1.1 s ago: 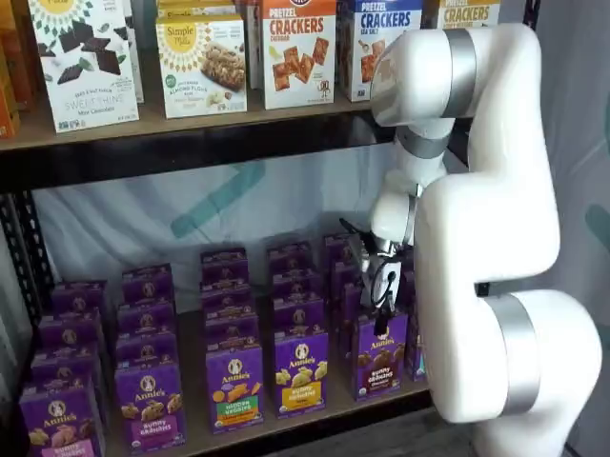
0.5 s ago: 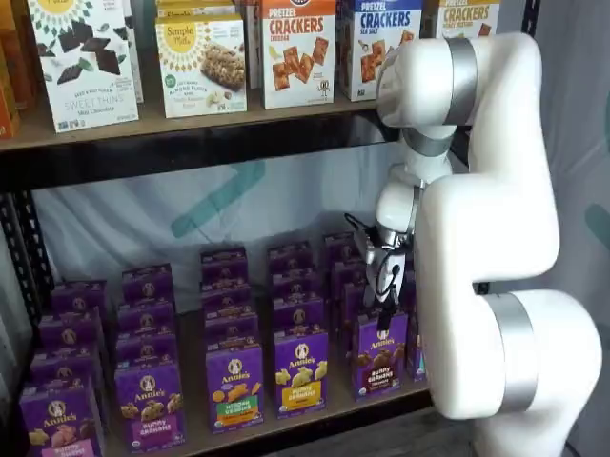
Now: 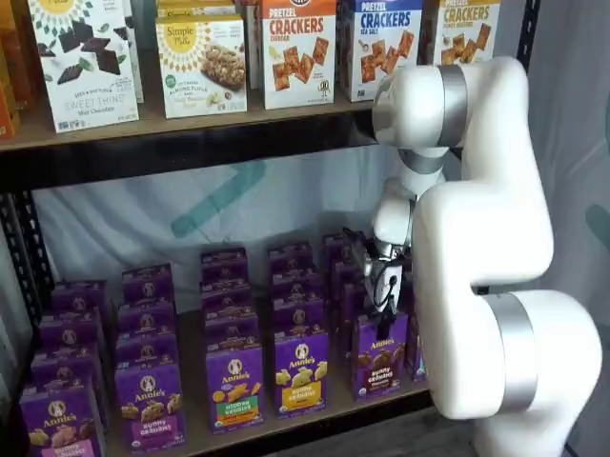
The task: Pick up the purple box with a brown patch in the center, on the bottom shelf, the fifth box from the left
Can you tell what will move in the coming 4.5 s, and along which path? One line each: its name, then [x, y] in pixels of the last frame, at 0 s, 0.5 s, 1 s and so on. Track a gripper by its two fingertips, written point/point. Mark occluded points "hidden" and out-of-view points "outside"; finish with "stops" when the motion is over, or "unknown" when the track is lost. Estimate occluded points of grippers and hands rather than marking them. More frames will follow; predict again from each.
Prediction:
purple chocolate Bunny Grahams box: [379, 356] [379, 356] [379, 356] [379, 356] [380, 357] [381, 358] [382, 358] [382, 360] [380, 367] [377, 374]
gripper: [383, 338]/[373, 312] [380, 348]/[371, 322] [382, 350]/[372, 325] [383, 350]/[374, 328] [382, 348]/[376, 334] [379, 348]/[375, 337] [379, 349]/[375, 339] [383, 349]/[379, 338] [382, 353]/[377, 343] [379, 360]/[374, 348]

